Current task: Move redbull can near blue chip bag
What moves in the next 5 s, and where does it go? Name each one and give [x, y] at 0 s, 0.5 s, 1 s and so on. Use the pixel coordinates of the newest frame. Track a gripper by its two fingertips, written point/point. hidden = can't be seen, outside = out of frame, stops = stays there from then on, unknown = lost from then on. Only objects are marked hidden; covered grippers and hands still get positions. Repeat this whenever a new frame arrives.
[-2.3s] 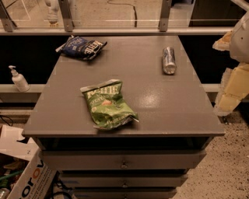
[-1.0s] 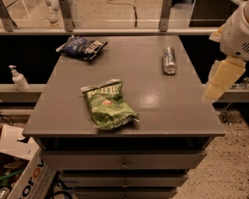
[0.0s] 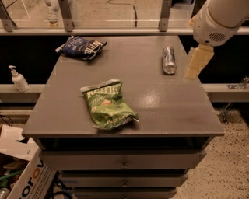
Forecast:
robot gripper with yellow fingers: [189, 23]/[188, 81] [184, 21]/[190, 79] [182, 21]/[190, 78] [180, 17]/[194, 71] [180, 13]/[203, 63] [181, 11]/[214, 55] [181, 12]/[221, 52] [177, 23]/[216, 62] [171, 36]/[212, 73] [164, 43]/[208, 73] [157, 48]/[204, 70]

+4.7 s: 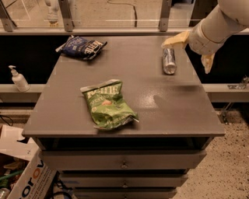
silver Red Bull can: [169, 61] [169, 61] [169, 61] [169, 61] [169, 61] [169, 61] [169, 61] [171, 61] [169, 60] [164, 60] [160, 59]
robot gripper with yellow fingers: [162, 46]/[207, 73] [155, 49]/[202, 70] [150, 51]/[196, 68] [147, 52]/[193, 67] [144, 54]/[190, 66] [148, 54]/[188, 65] [157, 59]/[180, 65] [162, 61]/[178, 65] [160, 61]/[176, 65] [155, 61]/[172, 65] [150, 61]/[168, 65]

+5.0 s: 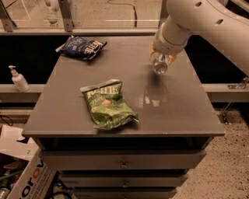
silver Red Bull can: [160, 59] [148, 63] [143, 58] [130, 52] [119, 52] [111, 55] [107, 58] [106, 58] [104, 58] [101, 58] [101, 58]
blue chip bag: [81, 48] [81, 48] [81, 48] [81, 48] [81, 48] [81, 48] [79, 48] [78, 48] [77, 47] stops
robot gripper with yellow fingers: [150, 61]/[168, 65] [138, 65]/[157, 68] [133, 60]/[151, 64] [121, 54]/[139, 57] [110, 54]/[128, 56] [103, 57]/[120, 58] [99, 60]/[116, 60] [98, 60]/[115, 60] [96, 61]/[114, 61] [90, 60]/[114, 59] [80, 58]/[125, 55]

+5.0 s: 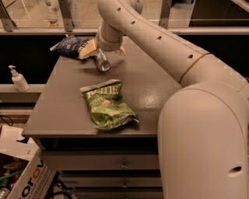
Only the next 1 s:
robot gripper with yellow fingers: [80, 58]/[125, 55] [89, 51]/[134, 53] [104, 43]/[150, 52]

